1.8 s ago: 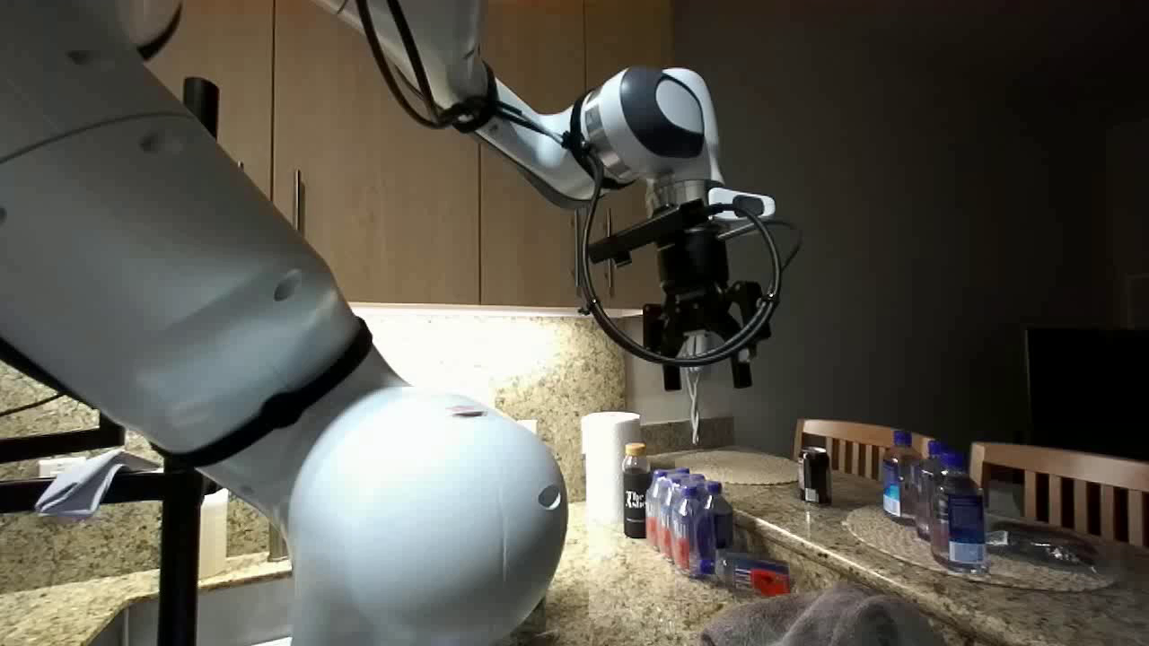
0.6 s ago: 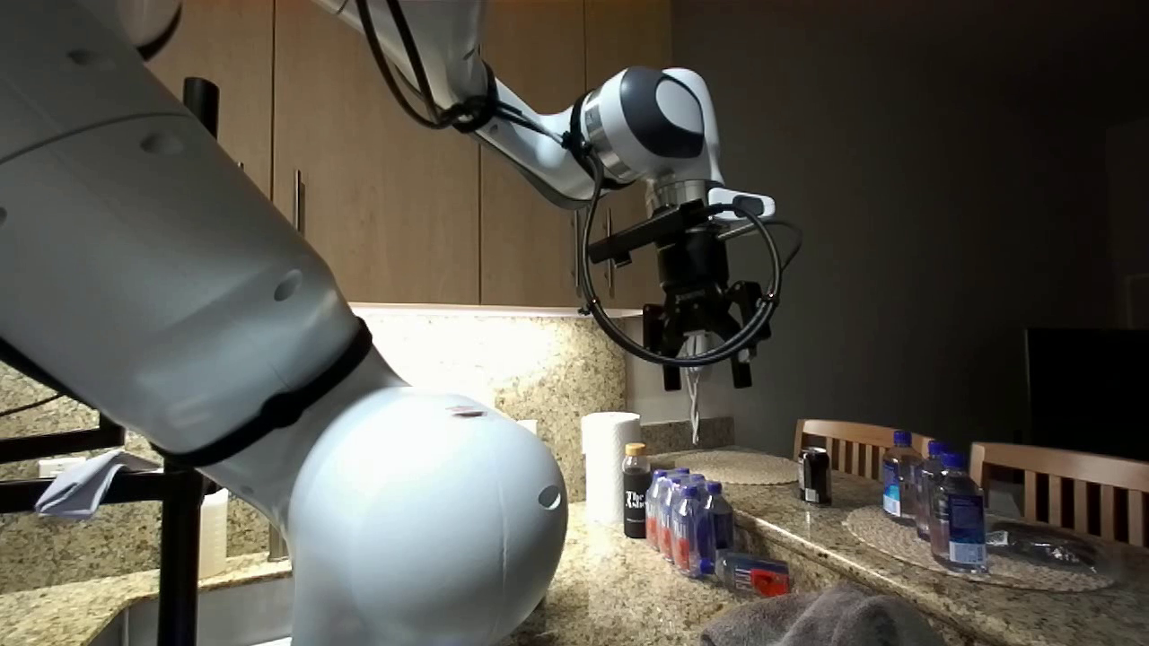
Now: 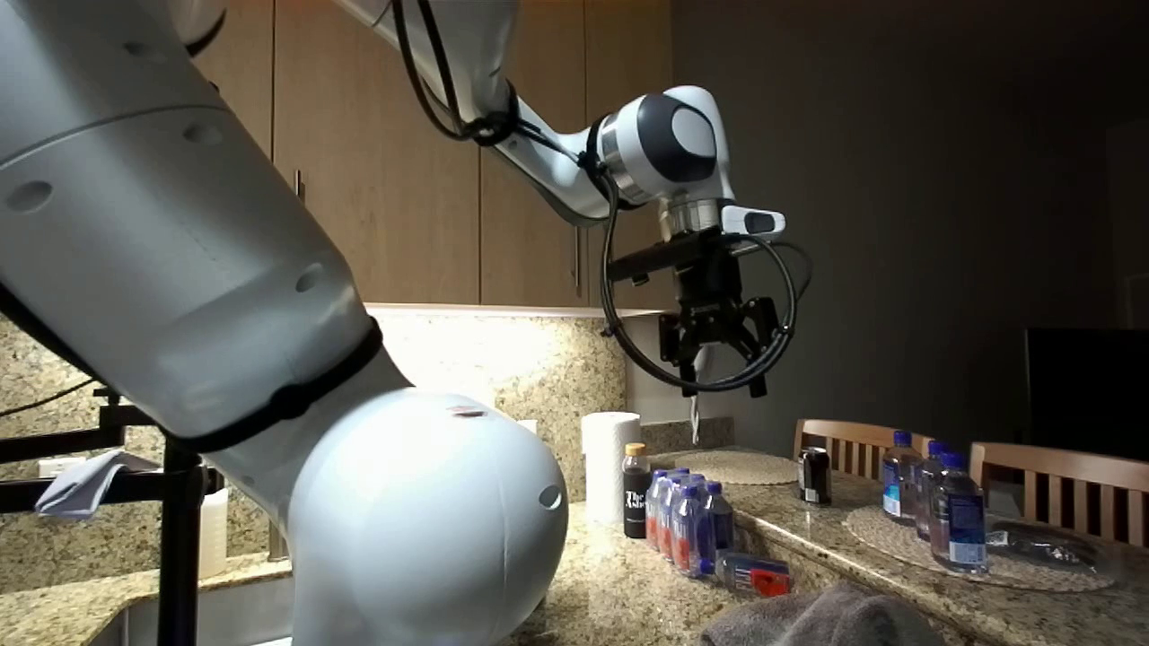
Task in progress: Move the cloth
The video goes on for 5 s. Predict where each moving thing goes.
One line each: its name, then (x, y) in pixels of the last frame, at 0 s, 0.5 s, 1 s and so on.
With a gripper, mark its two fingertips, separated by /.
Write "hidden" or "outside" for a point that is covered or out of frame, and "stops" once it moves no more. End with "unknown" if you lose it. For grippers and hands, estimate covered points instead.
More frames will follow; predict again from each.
gripper: (758, 396)/(695, 397) (803, 411)/(741, 407) (867, 440)/(801, 432) (916, 470)/(846, 457) (938, 519)/(866, 500) (929, 527)/(857, 508) (894, 607)/(823, 580) outside/(788, 643) outside outside outside

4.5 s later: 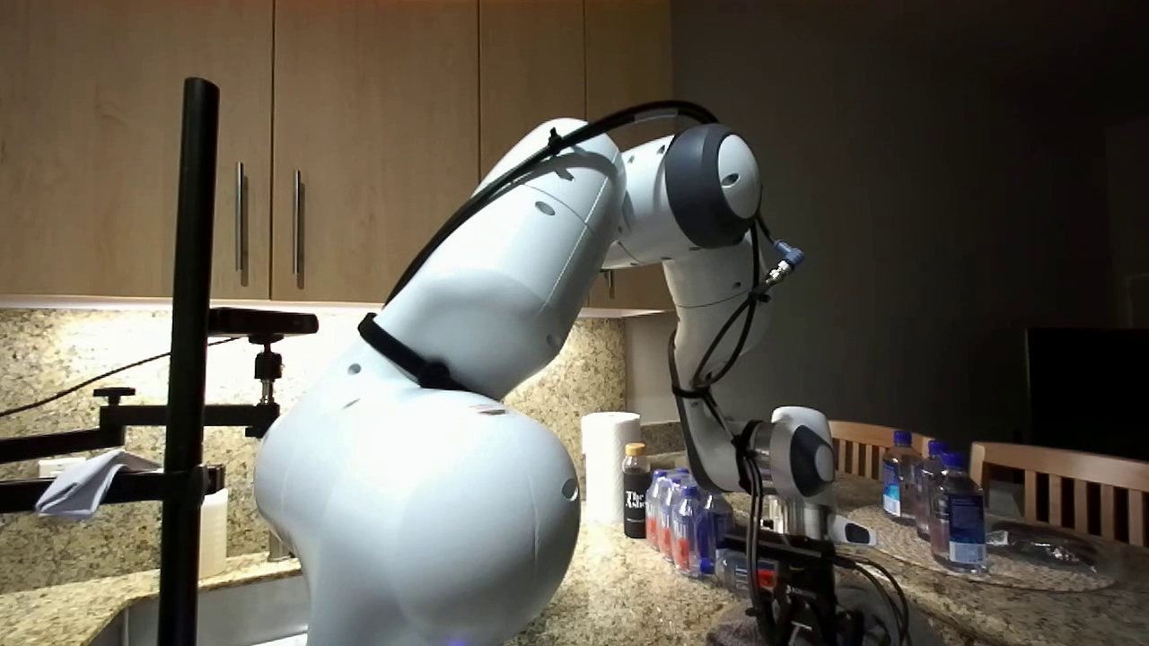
gray cloth: (829, 635) (833, 632) (836, 629) (838, 626) (838, 626) (838, 626) (840, 628) (844, 630) stops
gripper: outside outside (798, 629)/(792, 627) (800, 529)/(794, 528) (815, 554)/(799, 550) outside/(794, 634) outside outside outside outside outside

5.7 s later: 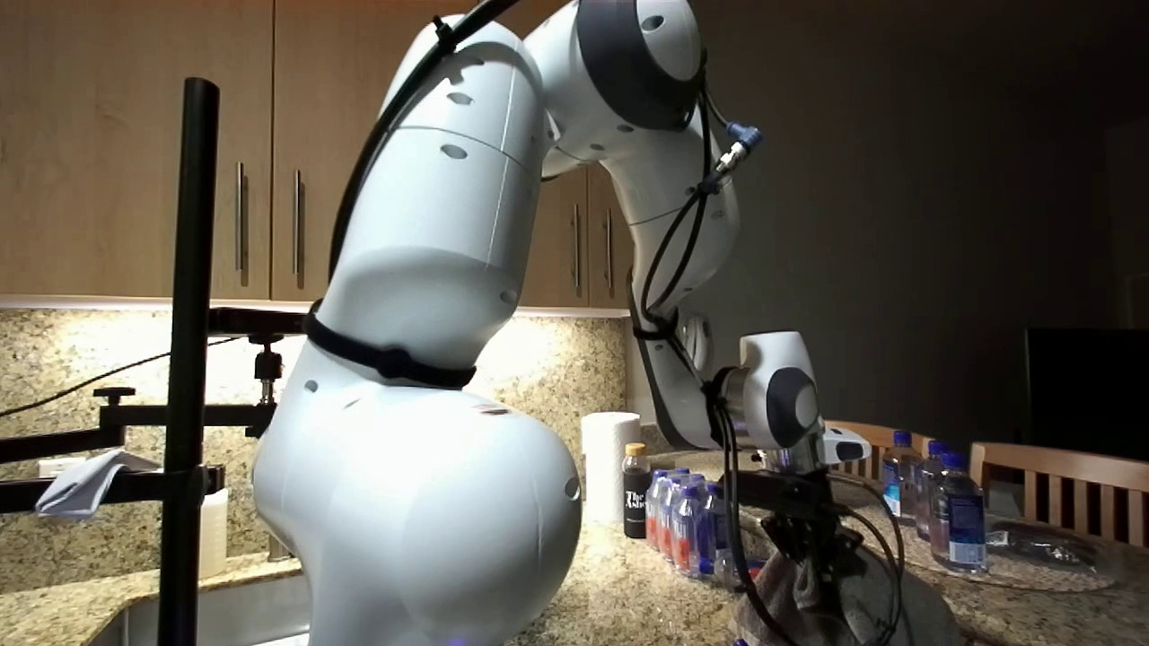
gray cloth: (847, 608) (842, 571) (837, 527) (833, 481) (828, 436) (741, 429) (705, 472) (661, 514) (647, 533) (660, 543) (632, 602)
gripper: (825, 596)/(818, 593) (835, 517)/(828, 515) (852, 435)/(846, 435) (858, 369)/(853, 369) (819, 307)/(815, 308) (743, 295)/(739, 296) (693, 322)/(689, 323) (639, 384)/(636, 385) (625, 413)/(622, 412) (638, 436)/(636, 435) (591, 476)/(583, 473)

